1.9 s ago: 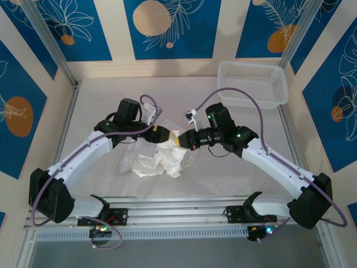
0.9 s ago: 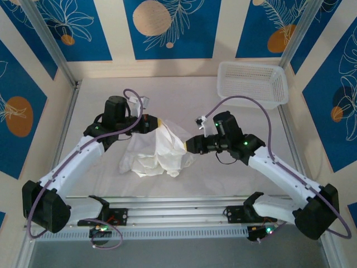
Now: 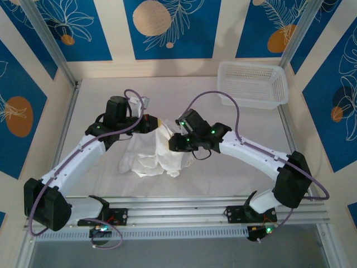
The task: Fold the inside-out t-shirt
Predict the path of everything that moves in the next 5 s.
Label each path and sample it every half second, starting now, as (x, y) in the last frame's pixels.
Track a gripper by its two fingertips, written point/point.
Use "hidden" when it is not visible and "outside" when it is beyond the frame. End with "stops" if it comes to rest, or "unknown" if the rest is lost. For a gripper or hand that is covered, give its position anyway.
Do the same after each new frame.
robot's left gripper: (160, 122)/(160, 122) (159, 122)/(159, 122) (156, 124)/(156, 124) (147, 121)/(155, 121) (165, 141)/(176, 146) (166, 142)/(168, 143) (162, 152)/(167, 153) (166, 141)/(176, 144) (154, 138)/(165, 140) (141, 139)/(152, 139) (125, 143)/(138, 140)
robot's right gripper: (171, 146)/(175, 146) (168, 145)/(174, 145) (171, 141)/(171, 141) (169, 125)/(169, 125) (171, 116)/(172, 116) (184, 114)/(187, 115) (189, 135)/(194, 137) (182, 151)/(190, 150) (180, 141)/(181, 141) (157, 124)/(160, 122) (154, 114)/(161, 113)

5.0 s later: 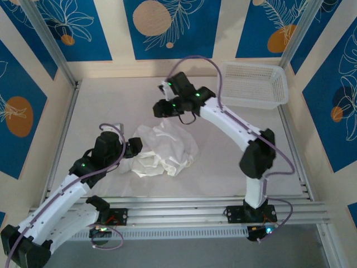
white t-shirt: (162, 150) (162, 150) (161, 150) (161, 150) (162, 149) (162, 144) (163, 139) (169, 87) (163, 95) (166, 115) (169, 129)
robot's left gripper: (125, 143)/(138, 140) (118, 145)/(131, 140) (118, 147)/(131, 143) (119, 147)/(132, 143) (119, 145)/(132, 140) (129, 136)/(140, 131) (141, 132)/(141, 132) (84, 48)/(84, 48) (80, 53)/(80, 53) (106, 79)/(106, 79) (124, 99)/(129, 96)
robot's right gripper: (154, 113)/(160, 112) (143, 137)/(150, 133) (145, 136)/(152, 133) (149, 138)/(149, 138) (145, 121)/(145, 121) (183, 110)/(184, 109) (185, 112)/(186, 112) (226, 54)/(226, 54) (235, 45)/(236, 45) (242, 62)/(242, 62) (221, 99)/(221, 100)

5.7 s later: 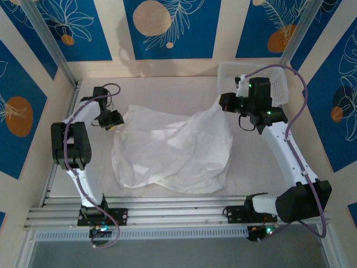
white t-shirt: (174, 149) (174, 149) (172, 140) (169, 129) (162, 106) (158, 88) (168, 105) (187, 126) (182, 119) (177, 113) (164, 127)
robot's left gripper: (115, 127)/(121, 124) (115, 132)/(121, 130) (117, 130)/(118, 130) (116, 111)/(116, 111) (58, 40)/(58, 40) outside outside (89, 68)/(89, 68) (51, 36)/(51, 36) (20, 31)/(20, 31) (79, 53)/(79, 53)
robot's right gripper: (220, 98)/(221, 98) (221, 98)/(221, 98) (219, 98)/(219, 99) (219, 92)/(220, 92) (241, 36)/(241, 36) outside outside (249, 13)/(250, 13) outside outside (211, 14)/(211, 14)

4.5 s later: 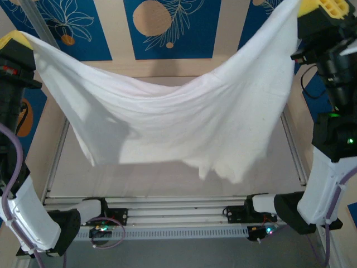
white t-shirt: (177, 113) (164, 127) (161, 132) (162, 135) stops
robot's left gripper: (20, 31)/(20, 31) (78, 52)/(78, 52) (83, 69)/(95, 62) (118, 109)/(118, 109) (118, 122)/(118, 122) (113, 114)/(113, 114) (97, 104)/(104, 97) (95, 137)/(106, 130) (92, 142)/(103, 134) (90, 148)/(101, 140) (89, 161)/(99, 151)
robot's right gripper: outside (212, 13)/(212, 12) (197, 46)/(208, 47) (203, 106)/(203, 106) (200, 132)/(201, 133) (199, 120)/(199, 120) (212, 124)/(214, 126) (215, 160)/(219, 163) (217, 157)/(223, 161) (217, 164)/(219, 166) (228, 157)/(228, 157)

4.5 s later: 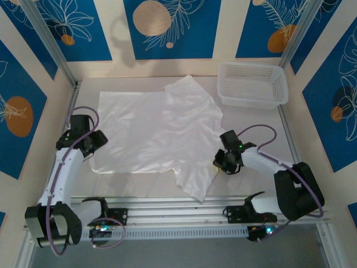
white t-shirt: (162, 134) (165, 135) (167, 135) (170, 135) (170, 135) (170, 135) (170, 135) (172, 137) (171, 131) (171, 124) (171, 123)
robot's left gripper: (90, 148)/(101, 140) (89, 161)/(99, 151) (101, 178)/(107, 171) (99, 171)/(99, 171) (98, 167)/(101, 164) (98, 170)/(103, 164) (101, 166)/(101, 166) (101, 180)/(101, 180) (100, 157)/(100, 157) (101, 146)/(101, 146) (103, 145)/(103, 145)
robot's right gripper: (217, 164)/(218, 166) (228, 157)/(228, 157) (229, 156)/(229, 156) (233, 157)/(233, 157) (231, 156)/(231, 157) (230, 156)/(230, 156) (229, 157)/(229, 157) (236, 161)/(236, 161) (235, 149)/(235, 149) (233, 133)/(233, 134) (230, 126)/(230, 126)

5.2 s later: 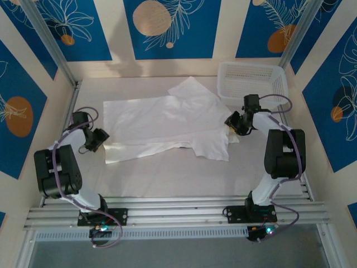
white t-shirt: (171, 122) (170, 122) (169, 121) (168, 121) (168, 121) (166, 121) (167, 138) (167, 145) stops
robot's left gripper: (100, 145)/(106, 139) (116, 127)/(129, 121) (130, 135)/(144, 133) (129, 137)/(143, 135) (127, 149)/(127, 149) (113, 151)/(113, 151) (110, 171)/(110, 171) (101, 158)/(110, 150) (108, 145)/(120, 138) stops
robot's right gripper: (227, 124)/(231, 128) (227, 143)/(232, 148) (223, 155)/(223, 156) (205, 94)/(207, 96) (219, 130)/(220, 130) (229, 137)/(229, 138) (230, 158)/(231, 158) (215, 125)/(221, 126) (207, 111)/(215, 109) (205, 111)/(213, 109) (208, 112)/(208, 112)

